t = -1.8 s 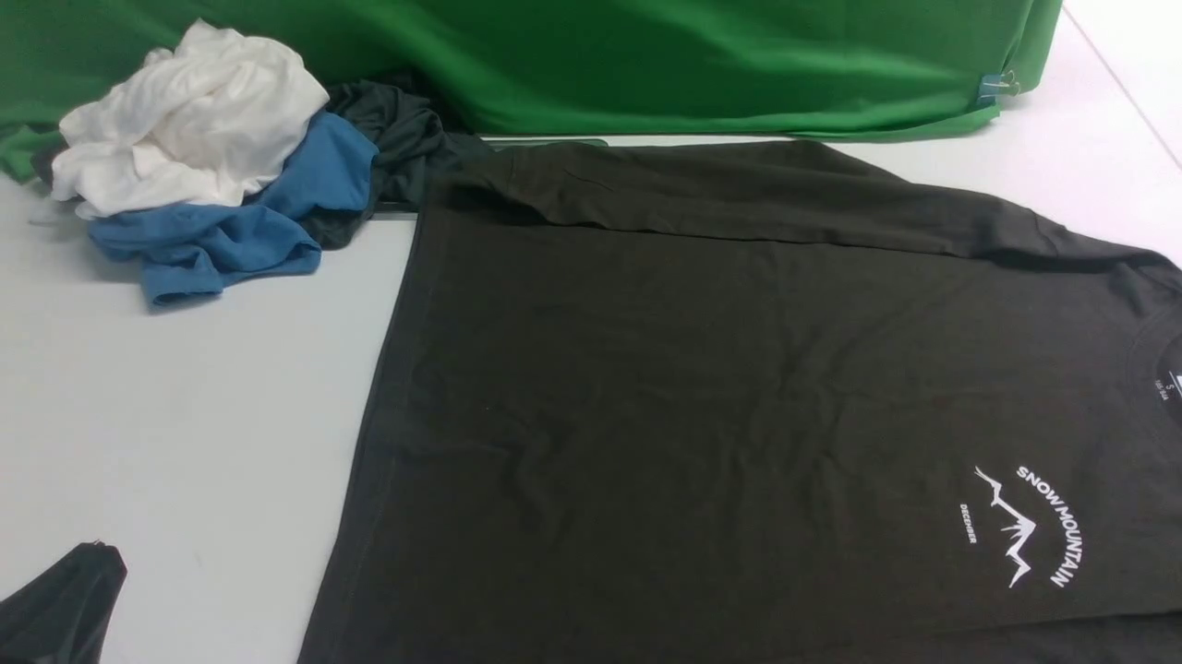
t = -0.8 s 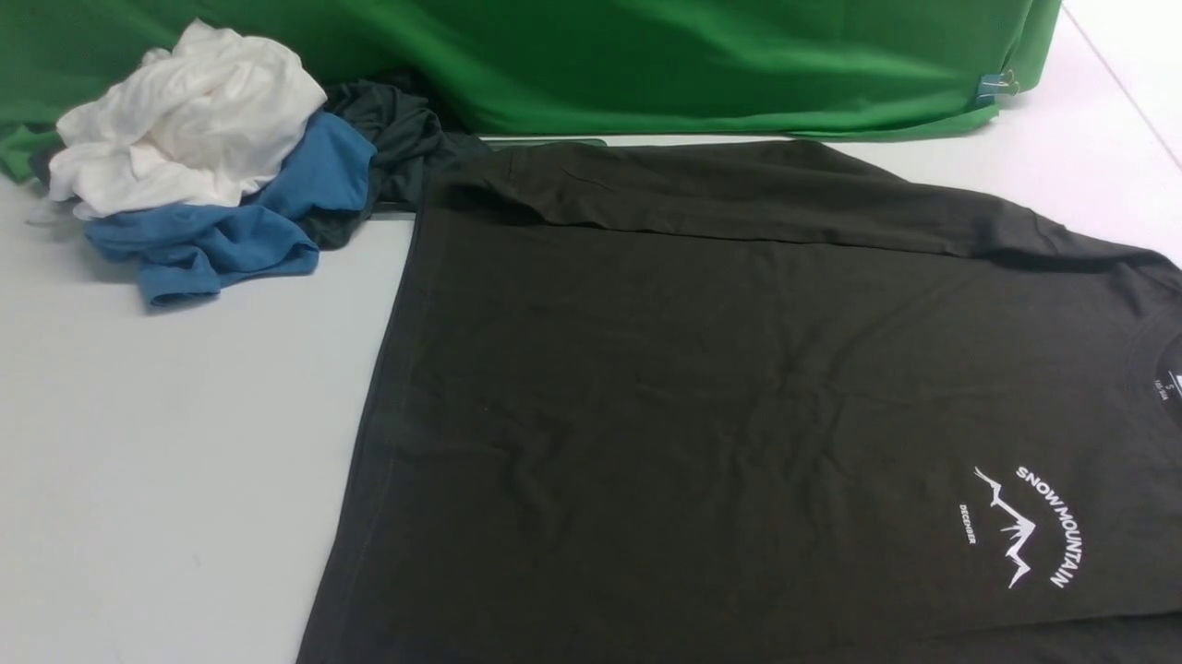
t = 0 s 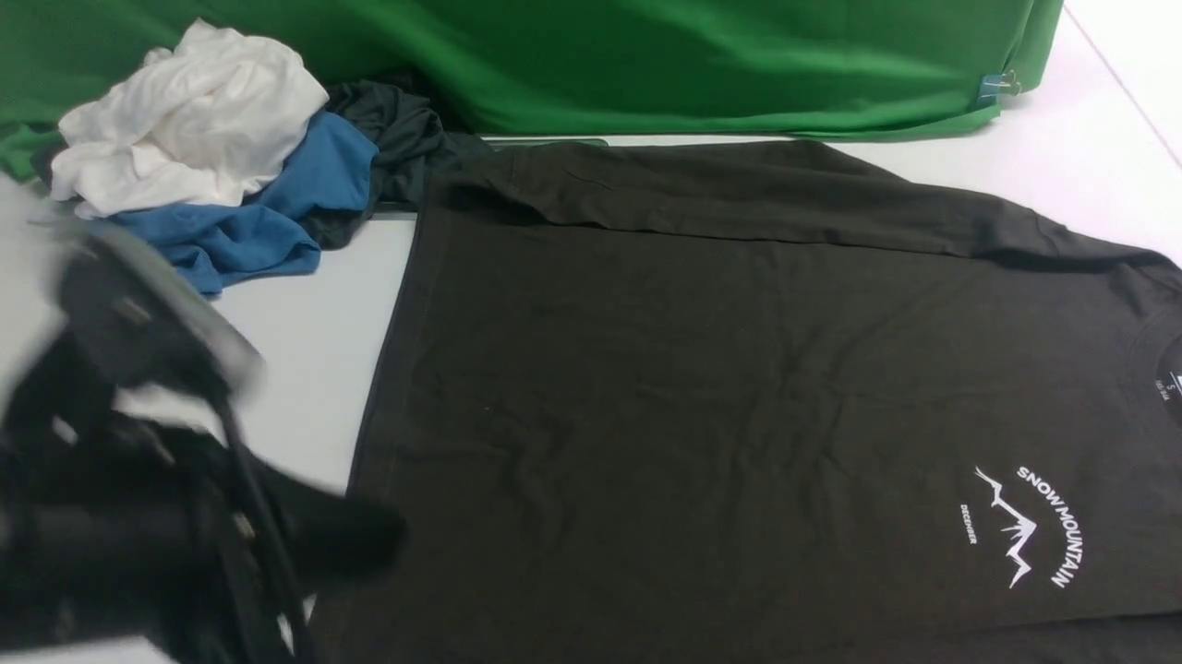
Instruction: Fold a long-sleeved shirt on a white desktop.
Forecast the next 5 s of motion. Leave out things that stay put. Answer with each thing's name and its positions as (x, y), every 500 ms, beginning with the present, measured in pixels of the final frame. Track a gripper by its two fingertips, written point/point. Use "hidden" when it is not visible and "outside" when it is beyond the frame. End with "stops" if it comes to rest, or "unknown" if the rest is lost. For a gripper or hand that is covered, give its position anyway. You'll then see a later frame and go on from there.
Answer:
robot's left gripper: (380, 531)/(383, 534) outside outside outside outside (477, 641)/(479, 648) (427, 504)/(431, 509) (453, 453)/(456, 457) (430, 397)/(449, 442) (492, 345)/(500, 352) (468, 209)/(472, 212)

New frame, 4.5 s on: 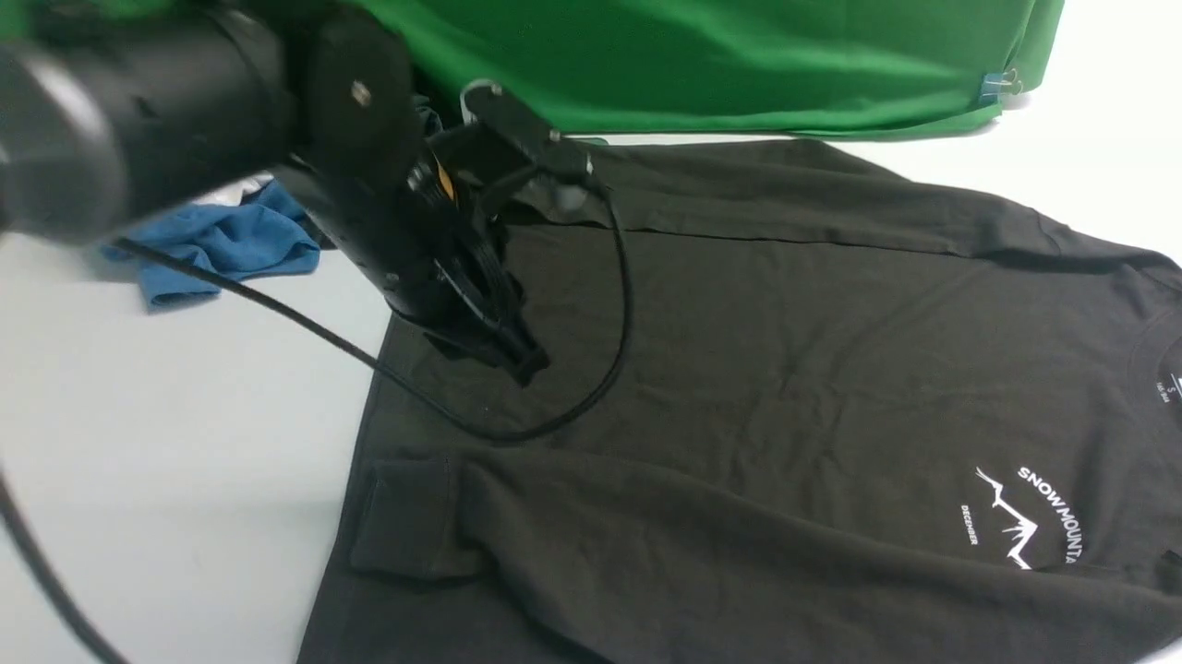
robot's left gripper: (492, 345)/(500, 352) (468, 209)/(472, 212) (478, 132)/(487, 185) (487, 166)/(491, 201) (487, 190)/(488, 196) (476, 145)/(479, 151) (453, 176)/(456, 181) (414, 205)/(439, 243) (492, 130)/(498, 137) outside (393, 645)/outside

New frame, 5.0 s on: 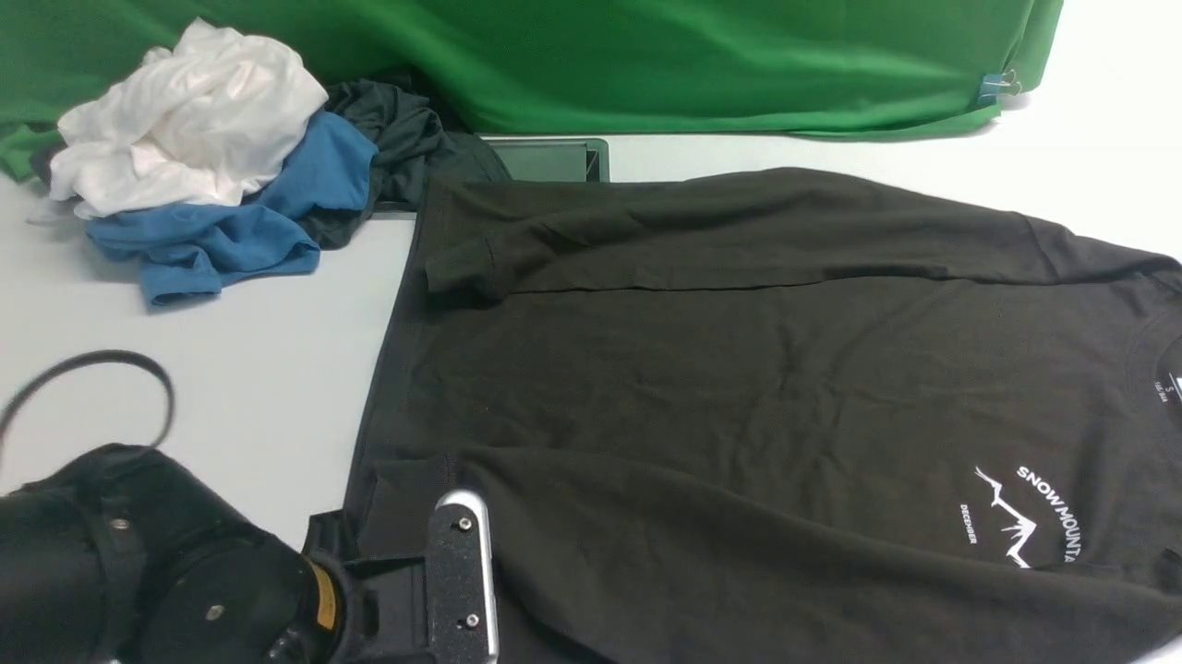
dark long-sleeved shirt: (757, 435) (756, 436) (756, 437) (749, 441) (744, 444) (742, 444) (742, 444) (745, 453) (748, 469) (733, 446) (729, 408)
robot's left gripper: (393, 645)/outside outside (388, 635)/(389, 640) (357, 660)/outside outside (362, 662)/outside (365, 662)/outside outside outside (353, 534)/(356, 538) (362, 374)/(365, 377)
robot's right gripper: outside outside outside (987, 555)/(1027, 524) (1171, 517)/outside (1166, 633)/outside (1104, 621)/outside (1136, 638)/(1150, 642) outside (1157, 466)/(1170, 468) (1086, 323)/(1097, 324)

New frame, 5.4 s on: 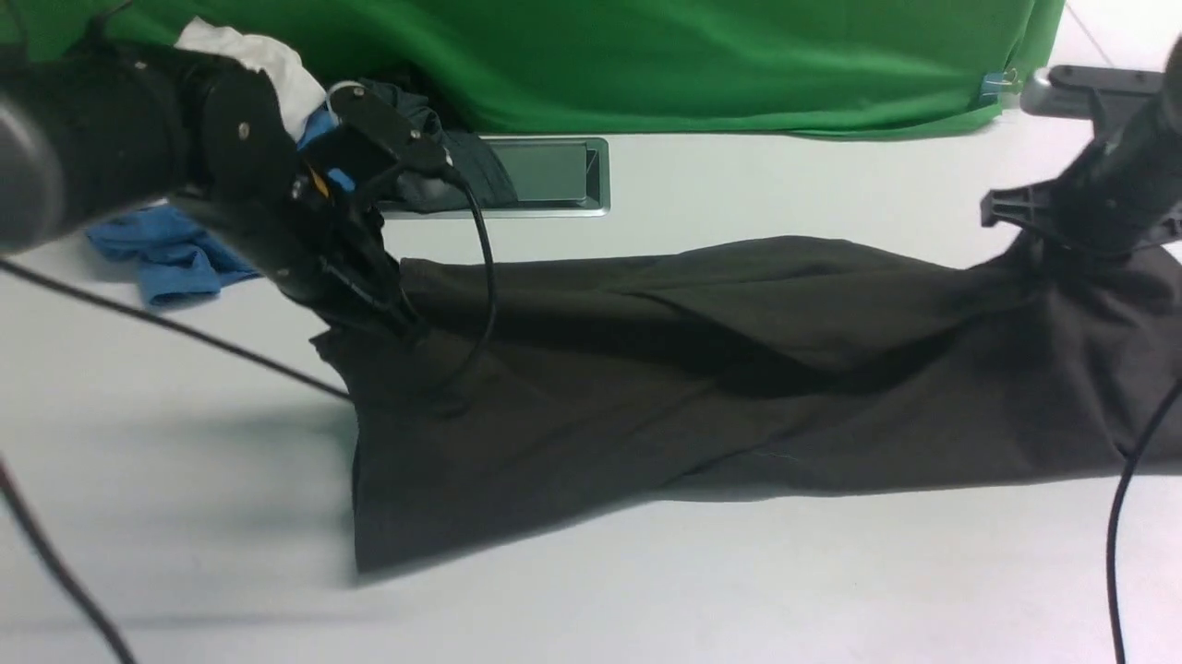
robot's left gripper: (379, 310)/(381, 313) (397, 267)/(409, 276) (408, 257)/(420, 266) (484, 375)/(486, 377) (464, 483)/(465, 485) (460, 498)/(461, 499) (490, 406)/(491, 407) (483, 422)/(485, 423) (479, 428)/(481, 430) (478, 431)/(480, 433) (469, 441)/(470, 443)
robot's right gripper: (1036, 270)/(1046, 271) (1004, 254)/(1070, 255) (874, 410)/(877, 409) (820, 358)/(823, 357) (794, 318)/(798, 317) (800, 183)/(804, 182) (826, 247)/(845, 243) (765, 249)/(808, 237) (795, 226)/(806, 222) (789, 170)/(793, 168) (818, 161)/(861, 155)

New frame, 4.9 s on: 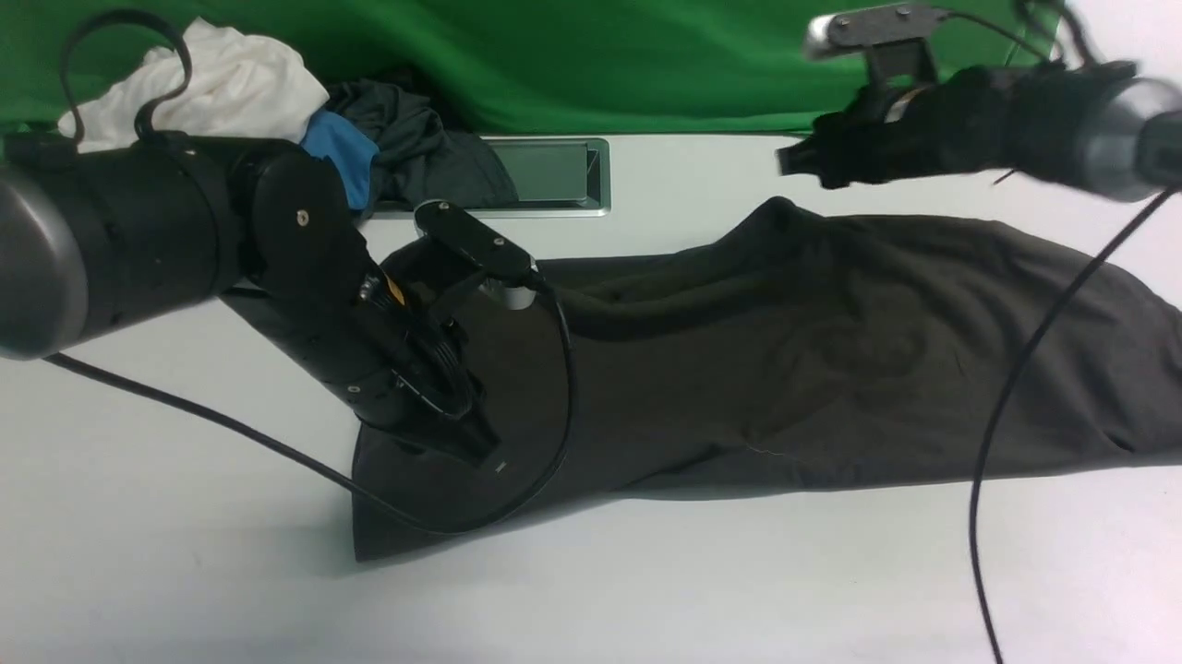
dark long-sleeved shirt: (746, 369) (746, 369) (746, 369) (745, 368) (744, 367) (741, 366) (727, 355) (731, 350) (742, 352) stops
robot's left gripper: (471, 445)/(473, 447) (397, 256)/(399, 258) (396, 318)/(410, 347) (397, 333)/(400, 352) (387, 297)/(388, 299) (369, 255)/(370, 257) (356, 180)/(358, 182) (361, 184)/(363, 186) (353, 183)/(390, 212) (565, 249)/(567, 251) (461, 390)/(463, 393)
robot's right gripper: (809, 157)/(845, 152) (924, 138)/(958, 132) (821, 365)/(850, 353) (800, 354)/(830, 341) (794, 337)/(824, 323) (793, 331)/(822, 318) (792, 329)/(822, 316) (906, 309)/(953, 301) (1140, 359)/outside outside (1153, 386)/outside

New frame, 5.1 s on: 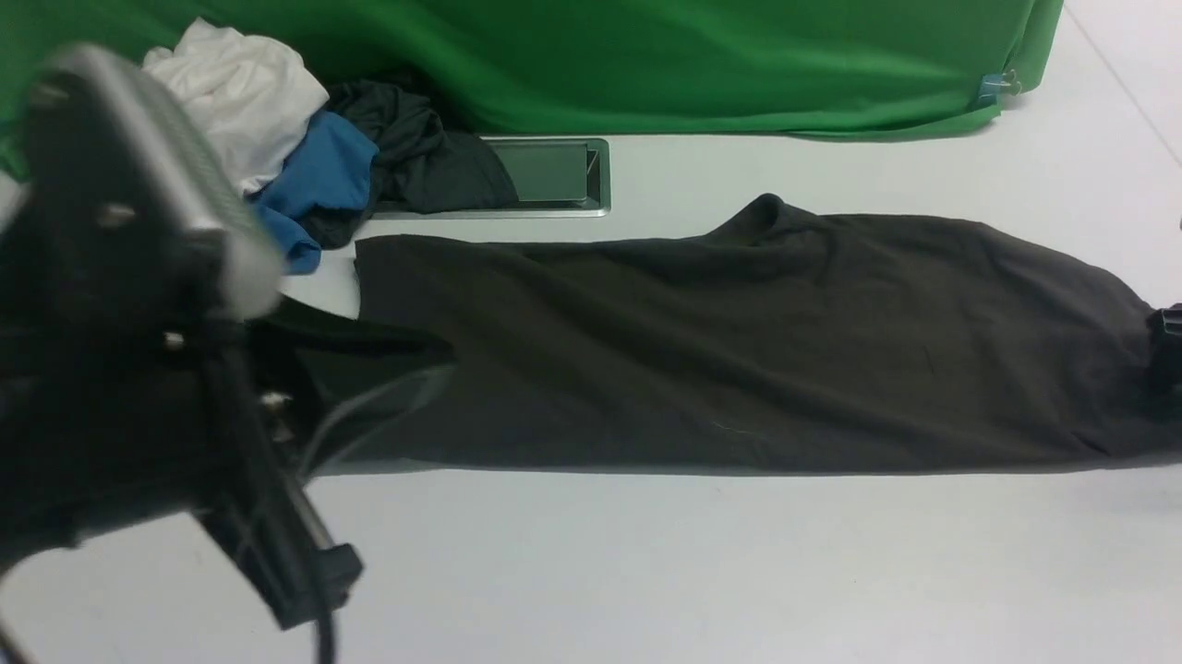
dark long-sleeved shirt: (742, 352) (742, 352) (818, 374) (809, 367) (763, 357) (727, 356) (713, 363) stops
robot's left gripper: (433, 366)/(435, 369) (413, 390)/(415, 394) (403, 404)/(406, 408) (372, 394)/(375, 397) (371, 400)/(374, 404) (371, 395)/(374, 398) (371, 395)/(374, 398) (364, 392)/(366, 395) (358, 394)/(361, 397) (285, 378)/(288, 381) (184, 496)/(187, 499)
robot's right gripper: (1152, 387)/outside (1170, 390)/outside outside (1112, 88)/(1126, 93) (840, 44)/(851, 50) (586, 151)/(597, 154) (499, 216)/(555, 236) (875, 266)/(910, 261) (851, 270)/(903, 283) (849, 205)/(896, 211) (970, 204)/(1005, 204)

